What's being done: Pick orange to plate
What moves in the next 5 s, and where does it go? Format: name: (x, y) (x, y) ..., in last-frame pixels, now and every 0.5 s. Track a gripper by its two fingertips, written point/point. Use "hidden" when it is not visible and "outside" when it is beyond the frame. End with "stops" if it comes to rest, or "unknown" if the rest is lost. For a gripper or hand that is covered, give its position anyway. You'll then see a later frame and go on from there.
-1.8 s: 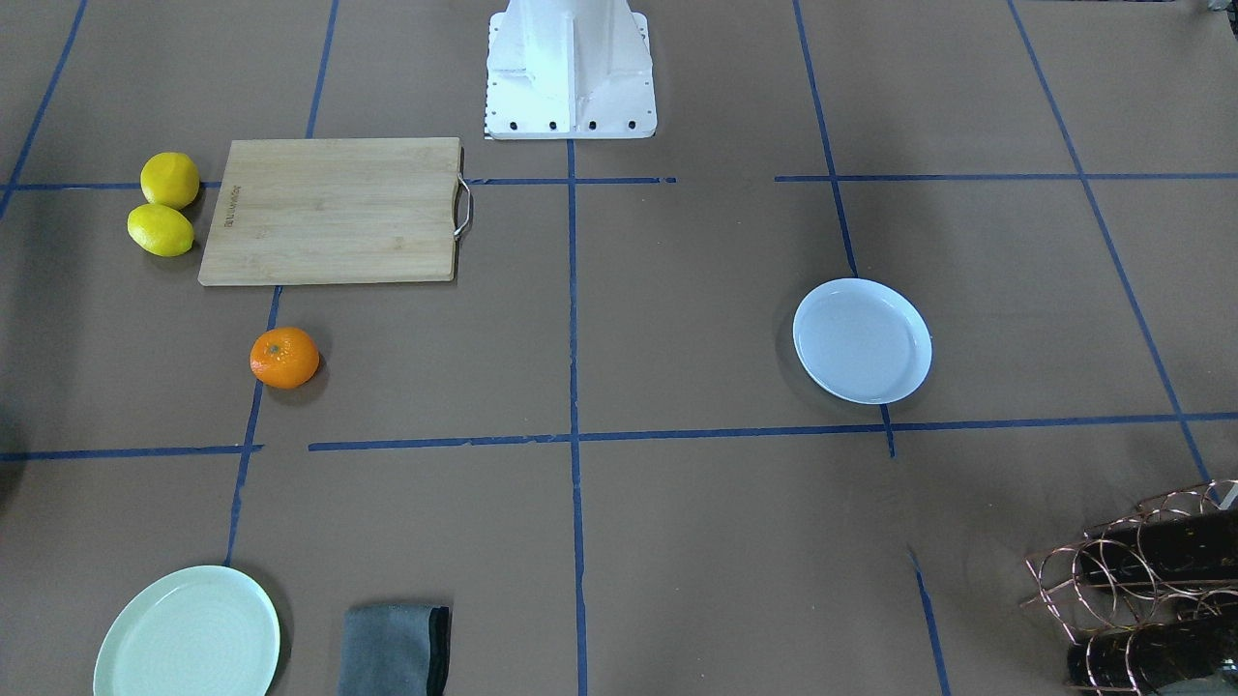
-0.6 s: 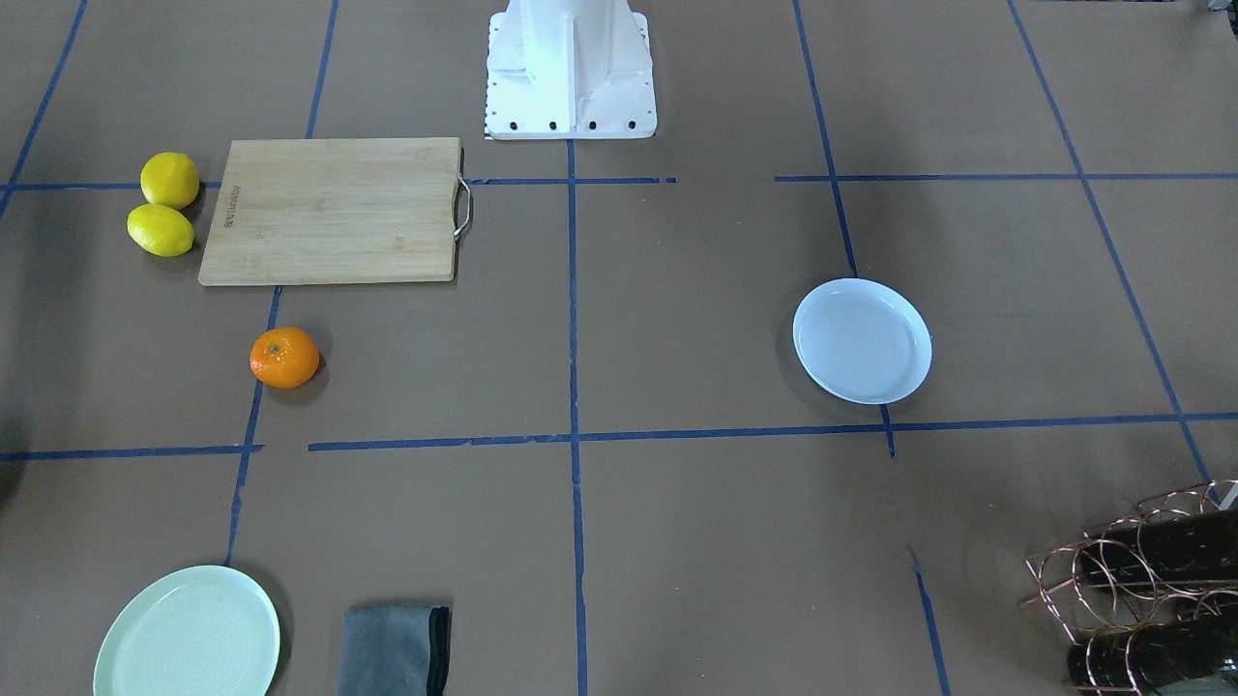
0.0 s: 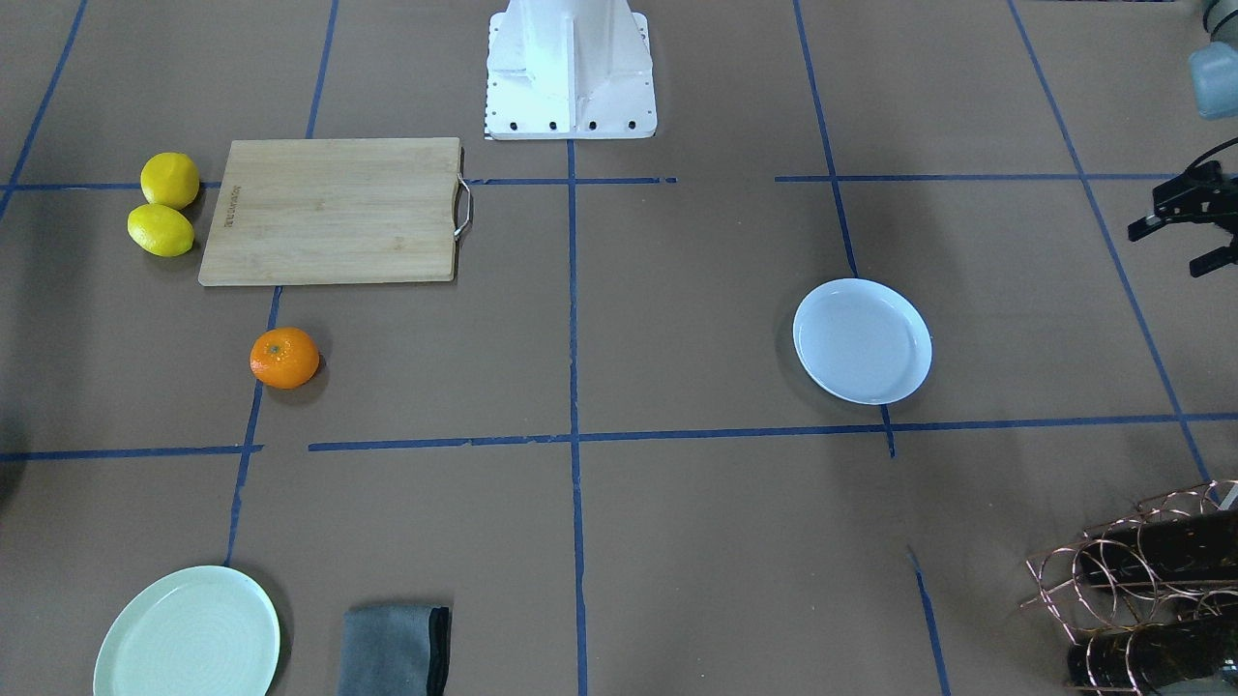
pale blue plate: (861, 340) (861, 340) (861, 340) (850, 341) (804, 343) (749, 344) (670, 343) (591, 342) (575, 342) stops
robot's left gripper: (1181, 275)/(1122, 243) (1014, 320)/(956, 310) (954, 340)/(901, 336) (931, 343)/(905, 341) (909, 342)/(908, 342) (775, 341)/(773, 341) (643, 331)/(642, 331) (641, 334)/(633, 334) (659, 323)/(608, 319) (677, 307)/(618, 300) (678, 302)/(619, 296)
robot's right gripper: outside outside outside outside outside outside outside outside (63, 309)/outside (256, 341)/(183, 361) (314, 348)/(244, 362)

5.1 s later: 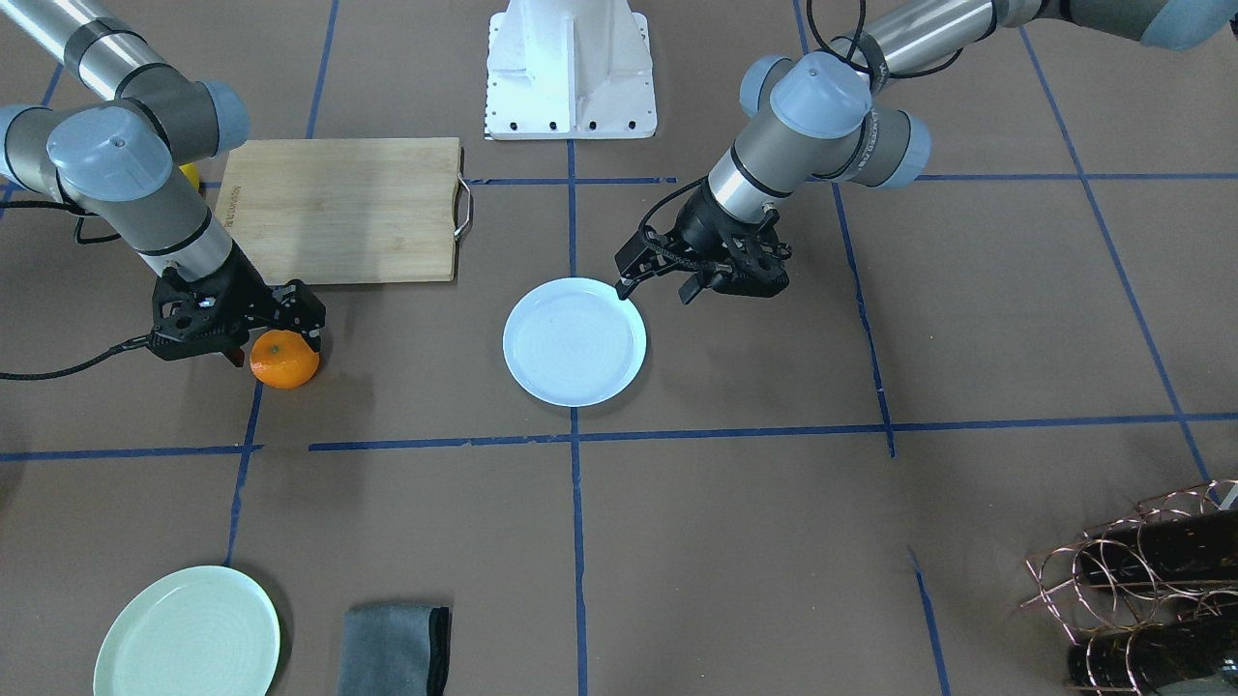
orange: (284, 358) (284, 358) (291, 357) (394, 349) (497, 342) (552, 336) (571, 333) stops
robot's left gripper: (678, 302)/(619, 296) (677, 301)/(618, 295) (677, 301)/(618, 295) (678, 291)/(619, 283) (730, 267)/(672, 255) (740, 268)/(683, 256) (741, 269)/(684, 259) (742, 266)/(685, 255) (797, 272)/(740, 259) (983, 308)/(916, 283) outside/(1201, 256)
robot's right gripper: (316, 349)/(246, 363) (317, 353)/(248, 365) (324, 359)/(259, 371) (360, 360)/(301, 371) (545, 347)/(488, 351) (599, 341)/(544, 343) (601, 340)/(545, 341) (608, 333)/(542, 336) (511, 303)/(445, 310) (191, 331)/(119, 342) outside

